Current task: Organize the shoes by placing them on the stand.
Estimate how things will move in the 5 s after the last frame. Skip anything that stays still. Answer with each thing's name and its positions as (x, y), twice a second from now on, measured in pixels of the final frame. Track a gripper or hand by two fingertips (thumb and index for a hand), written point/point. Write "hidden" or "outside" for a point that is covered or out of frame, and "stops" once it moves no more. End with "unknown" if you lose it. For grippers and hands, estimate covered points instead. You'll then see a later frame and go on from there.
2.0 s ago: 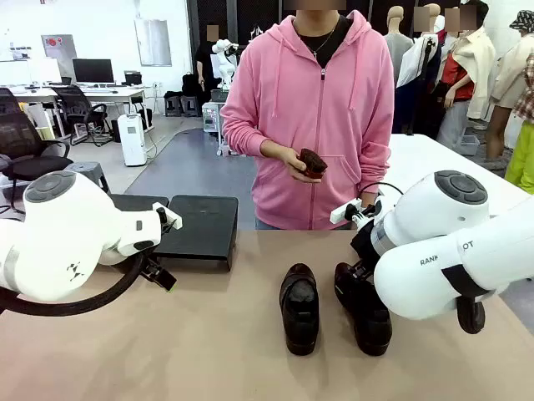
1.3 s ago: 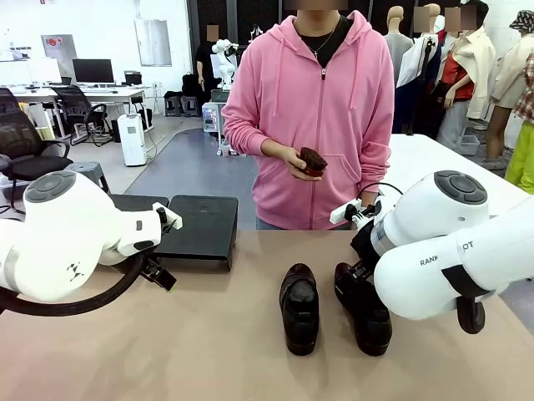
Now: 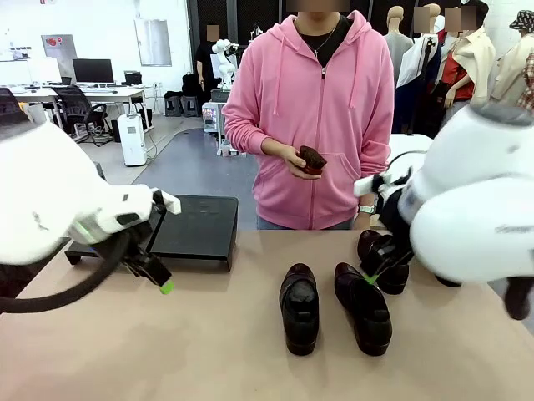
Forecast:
black leather shoe: (384, 261) (384, 261) (384, 261) (383, 259) (375, 246) (329, 200) (315, 191) (314, 189) (314, 187) (319, 190) (332, 203)
brown wooden shoe brush: (311, 160) (312, 162) (314, 163) (313, 163) (308, 162) (289, 161) (287, 159) (285, 155) (282, 149) stops
hand on the left: (305, 163)/(321, 176) (305, 165)/(322, 178) (307, 167)/(323, 180) (305, 167)/(322, 180) (299, 165)/(316, 179) (281, 165)/(297, 177) (285, 153)/(292, 169) (284, 146)/(290, 161) (281, 141)/(288, 153) stops
hand on the right: (351, 232)/(356, 244) (350, 231)/(355, 242) (338, 209)/(341, 221) (371, 234)/(382, 254) (393, 242)/(407, 267) (345, 190)/(351, 216) (330, 180)/(336, 206) (330, 178)/(335, 205) (331, 176)/(336, 204) (332, 179)/(337, 206) (334, 188)/(340, 213)
robot's left gripper: (168, 290)/(142, 273) (78, 264)/(59, 254) (24, 257)/(11, 257) (37, 259)/(22, 256) stops
robot's right gripper: (403, 261)/(368, 278) (529, 254)/(484, 249) outside outside outside/(510, 233) (462, 249)/(424, 239) outside (458, 235)/(421, 224) (412, 241)/(378, 235) outside (465, 268)/(434, 260)

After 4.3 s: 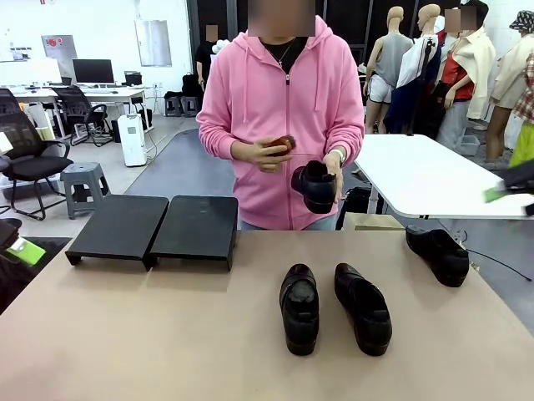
black leather shoe: (315, 185) (327, 198) (339, 210) (351, 223) (364, 235) (376, 247) (388, 260) stops
brown wooden shoe brush: (280, 146) (281, 147) (281, 148) (282, 149) (283, 150) (283, 150) (284, 151) (281, 153) (279, 155) (285, 159) (293, 162)
hand on the left: (279, 138)/(287, 148) (279, 140)/(288, 150) (279, 142)/(289, 152) (279, 144)/(290, 154) (279, 146)/(291, 156) (279, 148)/(292, 158) (279, 150)/(293, 160) (276, 150)/(290, 161) (274, 153)/(287, 164) (281, 157)/(294, 168) (291, 161)/(304, 172)
hand on the right: (331, 175)/(336, 203) (333, 184)/(339, 210) (336, 194)/(342, 217) (338, 204)/(344, 224) (340, 214)/(347, 231) (342, 224)/(349, 239) (345, 234)/(352, 246) outside outside outside outside
robot's right gripper: (514, 214)/(478, 198) (532, 247)/(498, 232) (437, 274)/(407, 272) outside/(504, 244) outside/(504, 244) outside/(504, 244) outside/(530, 244) (334, 287)/(300, 290) (312, 282)/(279, 284) (334, 293)/(295, 295) (341, 309)/(301, 311)

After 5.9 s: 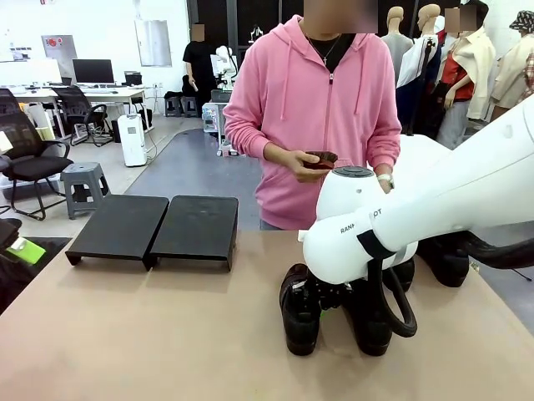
black leather shoe: (300, 308) (297, 296) (304, 290) (292, 292) (220, 318) (213, 327) stops
black leather shoe: (439, 255) (439, 255) hidden hidden hidden (440, 254) (436, 244) (390, 214) (344, 185) hidden hidden
brown wooden shoe brush: (320, 160) (319, 159) (317, 160) (315, 161) (316, 161) (316, 161) (312, 161) (303, 158) (295, 155) (281, 152) (285, 151)
hand on the left: (319, 159)/(331, 170) (319, 157)/(330, 170) (315, 158)/(328, 171) (313, 159)/(325, 171) (313, 159)/(325, 171) (313, 160)/(325, 171) (309, 159)/(322, 171) (300, 156)/(313, 168) (291, 153)/(305, 165) (277, 149)/(290, 160) (283, 148)/(293, 158)
hand on the right: (380, 203)/(390, 216) (397, 176)/(407, 189) outside outside outside outside outside outside (357, 173)/(364, 201) outside outside
robot's right gripper: (318, 319)/(309, 318) (314, 304)/(312, 304) (323, 291)/(321, 291) (321, 303)/(319, 303) (230, 330)/(228, 330) (225, 337)/(223, 337) (226, 329)/(204, 323) (272, 302)/(226, 296) (226, 325)/(174, 337) (270, 295)/(220, 296) (439, 270)/(387, 236)

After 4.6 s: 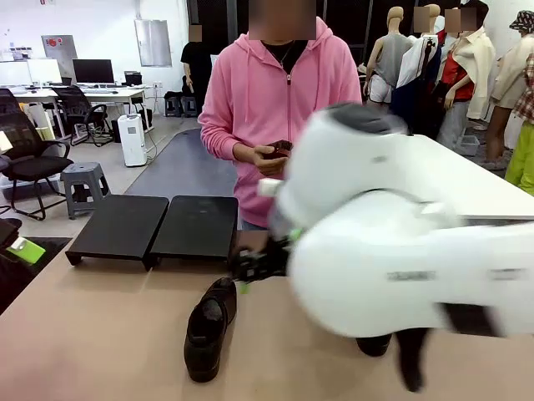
black leather shoe: hidden hidden hidden hidden (330, 182) (337, 184) (338, 180) (337, 179) (342, 179) (345, 179) (341, 176)
brown wooden shoe brush: (279, 151) (286, 151) (294, 152) (301, 152) (309, 152) (315, 158) (321, 155) (322, 153) (326, 151) (330, 150) (331, 150)
hand on the left: (275, 149)/(287, 159) (285, 148)/(294, 158) (296, 147)/(302, 158) (306, 146)/(309, 157) (317, 145)/(316, 157) (324, 149)/(321, 160) (332, 145)/(329, 155) (335, 144)/(331, 152) (334, 142)/(331, 151) stops
hand on the right: outside outside outside outside (345, 172)/(350, 200) (354, 175)/(359, 202) (354, 171)/(358, 199) (355, 170)/(357, 198) (359, 170)/(363, 198) (364, 170)/(368, 198) (358, 166)/(363, 194)
robot's left gripper: (36, 257)/(21, 255) (36, 257)/(21, 255) (36, 257)/(21, 255) (36, 257)/(21, 255) (36, 257)/(21, 255) (36, 257)/(21, 255) (36, 257)/(21, 255) (36, 257)/(21, 255) (55, 266)/(39, 261) (248, 280)/(206, 283) (254, 280)/(211, 283)
robot's right gripper: (300, 292)/(250, 287) (445, 269)/(392, 234) (445, 269)/(392, 234) (445, 269)/(392, 234) (482, 269)/(430, 225) outside/(517, 242) outside/(516, 247) stops

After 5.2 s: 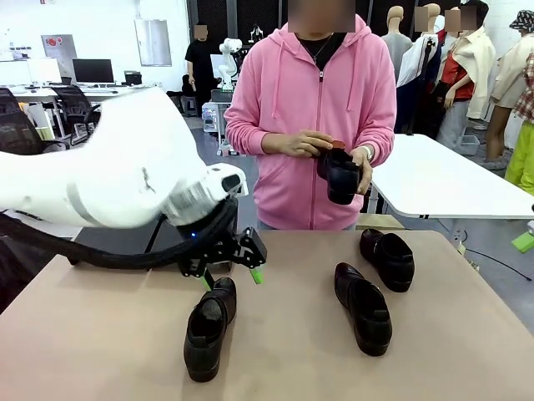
black leather shoe: (209, 329) (209, 329) (209, 329) (209, 329) (206, 318) (168, 300) (121, 279) (74, 259) (76, 239) (91, 219) (100, 209)
robot's left gripper: (258, 280)/(215, 285) (255, 310)/(212, 316) (247, 321)/(213, 324) (238, 326)/(224, 327) (225, 319)/(224, 319) (152, 274)/(150, 274) (67, 265)/(65, 265) (77, 263)/(75, 263) (92, 212)/(91, 211) (101, 203)/(100, 203) (106, 206)/(99, 205)

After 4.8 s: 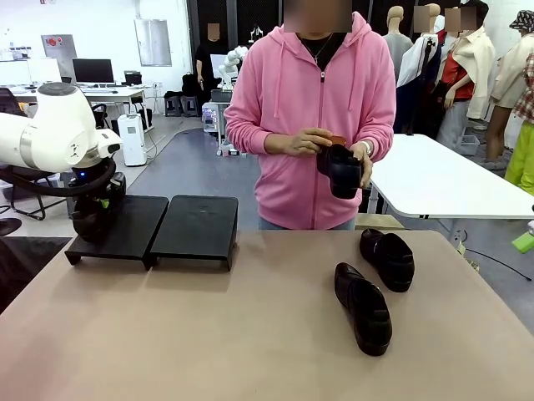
black leather shoe: (340, 170) (339, 170) (337, 169) (334, 168) (330, 167) (328, 166) (326, 167) (324, 169) (346, 184) (402, 214) (433, 248)
brown wooden shoe brush: (332, 146) (327, 145) (322, 145) (317, 143) (311, 142) (311, 143) (303, 137) (291, 133) (287, 134) (297, 137) (308, 142)
hand on the left: (332, 134)/(331, 144) (328, 134)/(327, 143) (324, 134)/(322, 143) (319, 134)/(317, 142) (314, 134)/(312, 142) (313, 134)/(311, 143) (301, 128)/(304, 136) (286, 128)/(295, 135) (282, 131)/(294, 138) (292, 135)/(305, 142) (304, 141)/(316, 148)
hand on the right: (356, 160)/(362, 187) (355, 158)/(360, 186) (353, 156)/(359, 185) (350, 155)/(357, 184) (346, 155)/(355, 184) (344, 154)/(353, 182) (342, 154)/(350, 183) (340, 157)/(348, 185) (363, 173)/(372, 200) (420, 200)/(434, 225) (455, 245)/(466, 260)
robot's left gripper: (104, 205)/(102, 205) (111, 203)/(94, 201) (122, 206)/(86, 213) (119, 208)/(95, 238) (120, 211)/(101, 243) stops
robot's right gripper: outside/(518, 249) outside/(518, 249) outside/(517, 249) outside/(517, 249) outside/(518, 249) outside/(518, 249) outside/(517, 249) (485, 257)/(439, 239) (456, 265)/(409, 264) (456, 268)/(411, 269) outside

